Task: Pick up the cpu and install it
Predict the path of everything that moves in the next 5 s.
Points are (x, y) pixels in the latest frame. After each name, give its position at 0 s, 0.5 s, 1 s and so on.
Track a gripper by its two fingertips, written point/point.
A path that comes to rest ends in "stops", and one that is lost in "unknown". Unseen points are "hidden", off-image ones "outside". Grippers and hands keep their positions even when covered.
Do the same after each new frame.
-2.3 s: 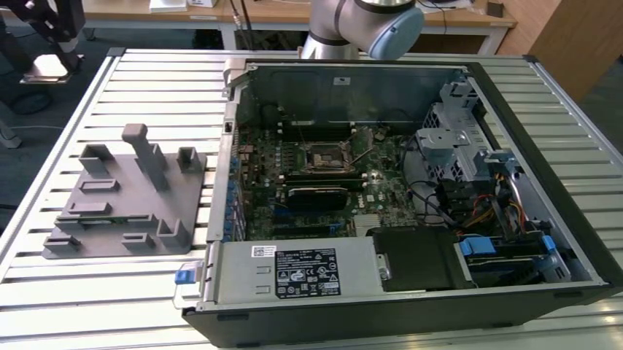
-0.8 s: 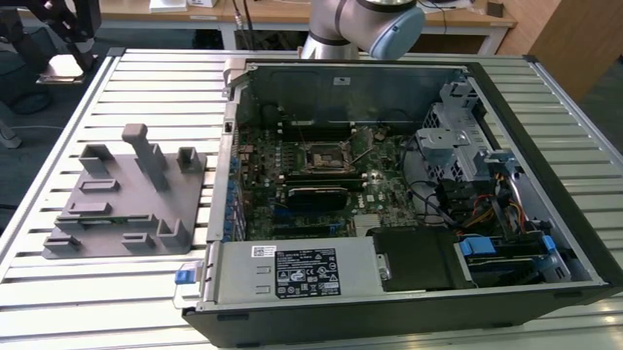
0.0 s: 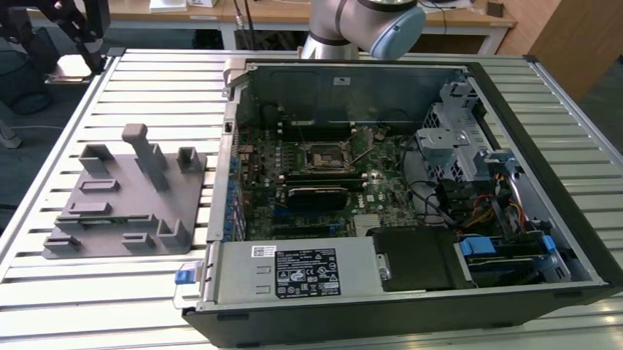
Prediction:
silver square CPU: (71, 68) (76, 68) (81, 68) (86, 68) (93, 68) (100, 68) (111, 68) (122, 67) (132, 67) (137, 67) (141, 67)
gripper: (109, 85)/(70, 86) (113, 85)/(74, 86) (118, 85)/(79, 86) (122, 85)/(83, 86) (127, 85)/(88, 86) (135, 85)/(97, 86) (144, 85)/(106, 86) (155, 85)/(117, 86) (164, 85)/(126, 85) (169, 85)/(132, 85) (172, 85)/(134, 85)

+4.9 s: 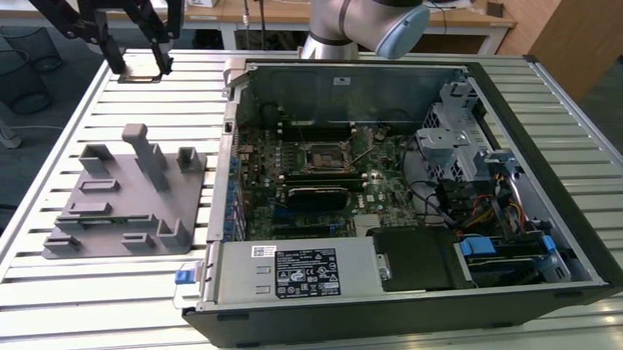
silver square CPU: (140, 67) (143, 67) (146, 67) (149, 67) (153, 67) (156, 67) (164, 67) (177, 67) (190, 67) (208, 67) (231, 67)
gripper: (171, 85)/(134, 85) (174, 85)/(136, 85) (177, 85)/(139, 85) (180, 85)/(142, 85) (183, 85)/(145, 85) (186, 85)/(149, 85) (192, 85)/(154, 85) (203, 85)/(166, 85) (216, 85)/(179, 85) (234, 85)/(197, 85) (252, 84)/(217, 85)

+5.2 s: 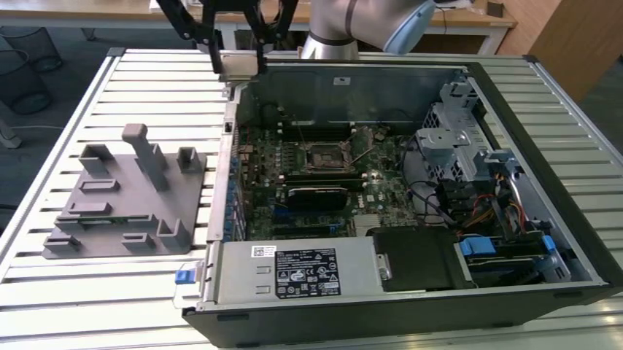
silver square CPU: (239, 67) (257, 67) (275, 67) (294, 67) (315, 68) (331, 68) (341, 68) stops
gripper: (259, 83)/(224, 84) (276, 81)/(242, 82) (294, 81)/(260, 82) (311, 82)/(278, 82) (328, 82)/(295, 82) (345, 82)/(313, 82) (354, 82)/(322, 82) (357, 83)/(324, 82) (357, 84)/(325, 82) stops

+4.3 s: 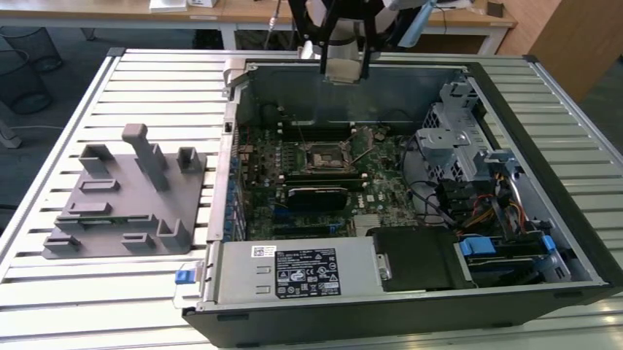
gripper: (357, 86)/(325, 82) (358, 88)/(325, 82) (358, 89)/(326, 83) (358, 91)/(327, 83) (357, 93)/(328, 83) (357, 95)/(329, 83) (356, 97)/(329, 83) (356, 98)/(331, 83) stops

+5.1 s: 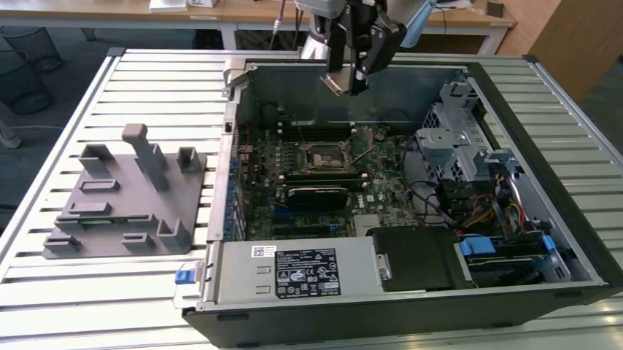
silver square CPU: (345, 80) (345, 82) (346, 84) (346, 86) (346, 86) (346, 87) (345, 87) (344, 87) (343, 88) (342, 91) (340, 94)
gripper: (353, 102)/(334, 84) (351, 104)/(336, 85) (350, 107)/(337, 87) (348, 108)/(338, 88) (347, 110)/(339, 89) (346, 110)/(340, 90) (345, 108)/(339, 88) (345, 110)/(338, 91) (343, 110)/(336, 90) (342, 113)/(335, 94) (341, 116)/(335, 97)

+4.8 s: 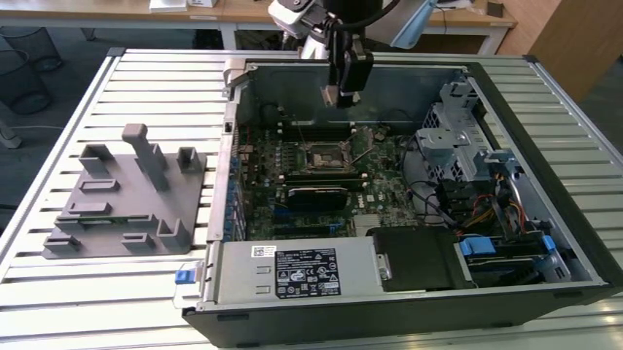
silver square CPU: (341, 93) (340, 96) (340, 98) (340, 99) (340, 101) (339, 104) (338, 106) (338, 108) (337, 109) stops
gripper: (342, 115)/(335, 96) (341, 118)/(334, 99) (341, 119)/(334, 100) (341, 119)/(334, 100) (340, 121)/(334, 102) (339, 124)/(333, 105) (339, 126)/(333, 107) (338, 127)/(333, 109) (338, 128)/(332, 110) stops

